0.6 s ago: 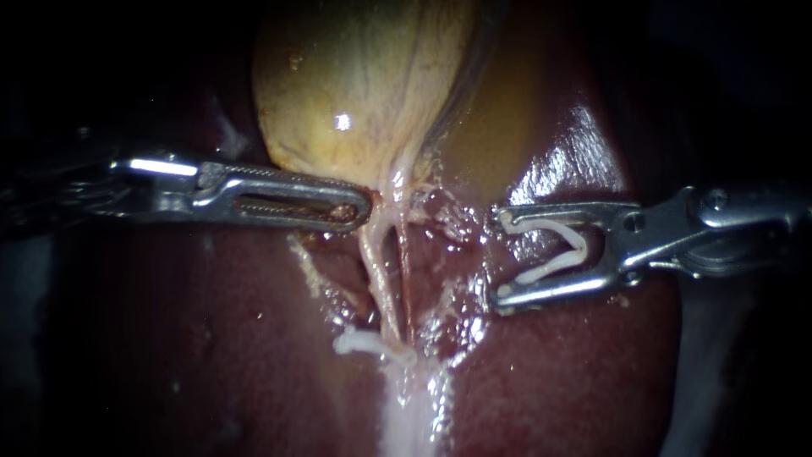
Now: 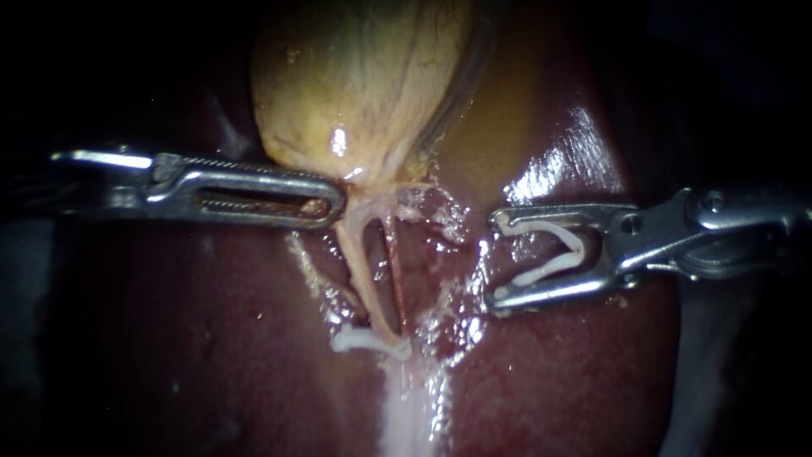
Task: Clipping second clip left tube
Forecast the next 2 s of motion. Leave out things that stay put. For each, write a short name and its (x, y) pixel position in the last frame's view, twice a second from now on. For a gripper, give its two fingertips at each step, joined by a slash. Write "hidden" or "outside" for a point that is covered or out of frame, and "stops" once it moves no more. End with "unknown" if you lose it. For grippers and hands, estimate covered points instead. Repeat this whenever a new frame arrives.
white surgical clip: (543, 253) (487, 278) (410, 317) (373, 338) (364, 348)
left gripper: (343, 203)/(337, 193) (343, 212)/(338, 202) (346, 214)/(341, 204) (350, 216)/(345, 207) (351, 217)/(346, 208)
right gripper: (494, 217)/(488, 306) (442, 242)/(434, 327) (375, 280)/(359, 360) (340, 310)/(322, 374) (321, 336)/(313, 373)

